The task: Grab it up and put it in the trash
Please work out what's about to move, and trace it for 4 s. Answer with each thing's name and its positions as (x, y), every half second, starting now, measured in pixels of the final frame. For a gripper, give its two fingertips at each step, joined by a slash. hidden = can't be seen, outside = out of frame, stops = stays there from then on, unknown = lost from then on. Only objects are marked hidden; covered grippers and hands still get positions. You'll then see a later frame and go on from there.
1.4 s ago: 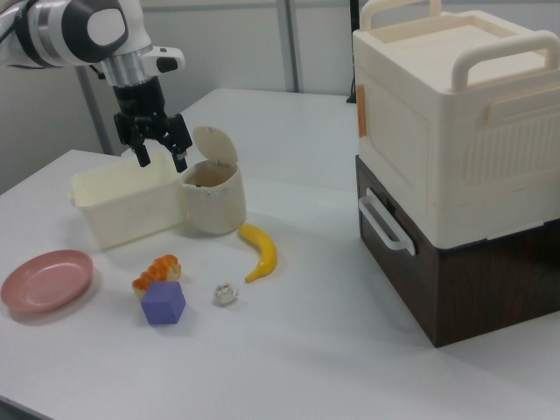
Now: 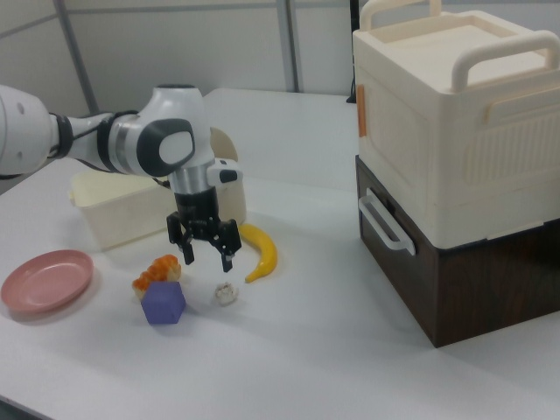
crumpled paper ball: (226, 294) (228, 283) (229, 271) (226, 227) hidden hidden hidden hidden hidden
gripper: (228, 271)/(193, 265) (237, 290)/(206, 285) (227, 286)/(222, 285) (231, 231)/(230, 230) (219, 165)/(217, 165) (216, 163)/(201, 158) (207, 164)/(178, 154) (177, 161)/(144, 153) (173, 168)/(139, 159)

